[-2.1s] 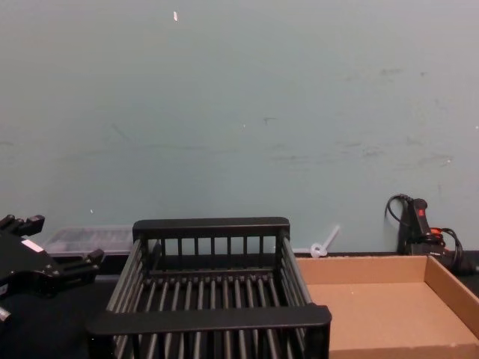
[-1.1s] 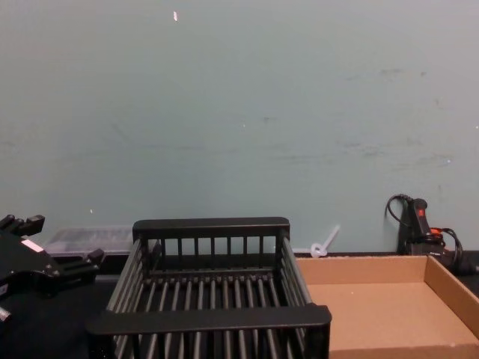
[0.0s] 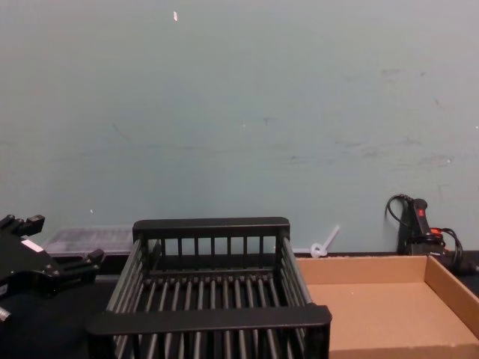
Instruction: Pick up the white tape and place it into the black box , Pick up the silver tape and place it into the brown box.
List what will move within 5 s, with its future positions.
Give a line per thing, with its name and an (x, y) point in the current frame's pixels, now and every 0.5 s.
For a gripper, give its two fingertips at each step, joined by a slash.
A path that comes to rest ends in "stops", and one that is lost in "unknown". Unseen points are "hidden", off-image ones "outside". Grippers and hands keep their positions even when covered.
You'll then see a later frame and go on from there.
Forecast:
white tape roll: hidden hidden hidden hidden (469, 340) (427, 286) (363, 255) (302, 246) (262, 247) (254, 248) (236, 268)
right gripper: outside outside outside outside outside (440, 266)/(446, 260) (376, 235)/(382, 228) (317, 225)/(324, 218) (277, 226)/(283, 219) (269, 227)/(275, 219) (270, 233)/(279, 216)

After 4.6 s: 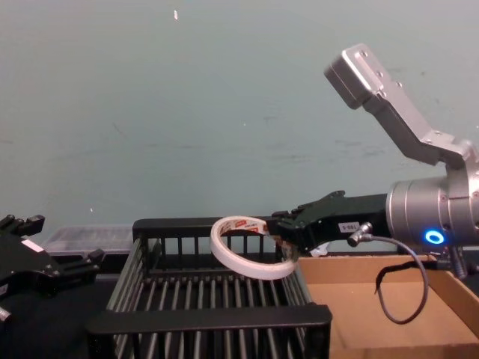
white tape roll: (254, 248) (232, 273) (228, 286) stops
right gripper: (269, 227)/(275, 219) (270, 234)/(280, 215) (251, 239)/(289, 209) (285, 240)/(324, 208) (319, 241)/(359, 208) (364, 266)/(403, 228) (379, 357)/(418, 319) outside outside outside outside

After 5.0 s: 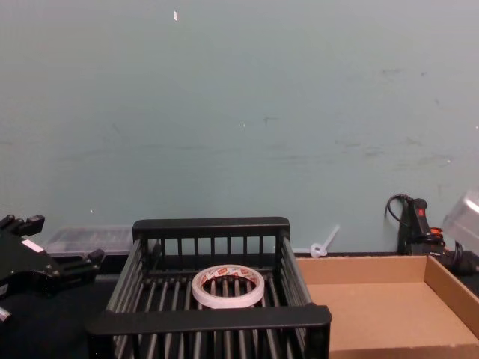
silver tape roll: hidden hidden hidden hidden hidden hidden (417, 315) (418, 286) (412, 280) (413, 299) (414, 315)
right gripper: outside outside outside outside outside outside (414, 301)/(427, 291) (418, 274)/(430, 264) (415, 269)/(426, 260) (412, 270)/(428, 259) (408, 272)/(431, 258)

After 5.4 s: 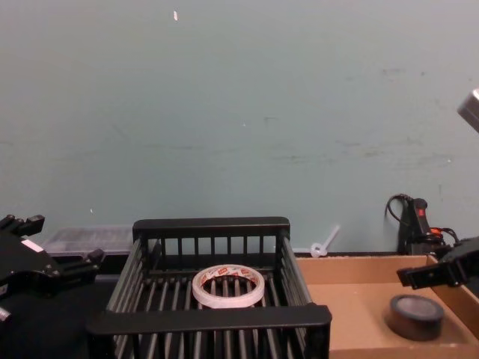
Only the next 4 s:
right gripper: (400, 277)/(437, 253) (403, 264)/(449, 238) (420, 245)/(467, 226) (435, 252)/(478, 241) (438, 259)/(478, 251) stops

